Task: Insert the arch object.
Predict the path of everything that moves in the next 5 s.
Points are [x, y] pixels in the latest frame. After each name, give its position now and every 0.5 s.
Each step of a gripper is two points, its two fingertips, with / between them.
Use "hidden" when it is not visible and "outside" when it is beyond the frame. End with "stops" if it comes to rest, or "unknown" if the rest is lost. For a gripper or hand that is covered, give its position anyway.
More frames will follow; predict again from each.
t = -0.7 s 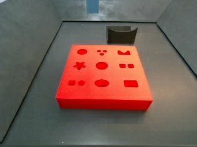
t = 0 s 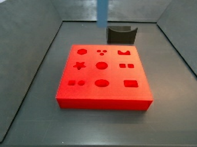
blue arch peg: [102, 8] [112, 18] [121, 26] [121, 26] [122, 26] [128, 28] [131, 32] [129, 37] [128, 39] [128, 38] [126, 41]
gripper: outside [122, 14]/[108, 14] [130, 23]/[117, 21] [129, 24]/[118, 21] [128, 25]/[120, 20] [131, 28]/[126, 23] [134, 33]/[132, 27] [130, 38]/[129, 33] [129, 40]/[129, 34] [129, 41]/[128, 35] [128, 41]/[126, 35]

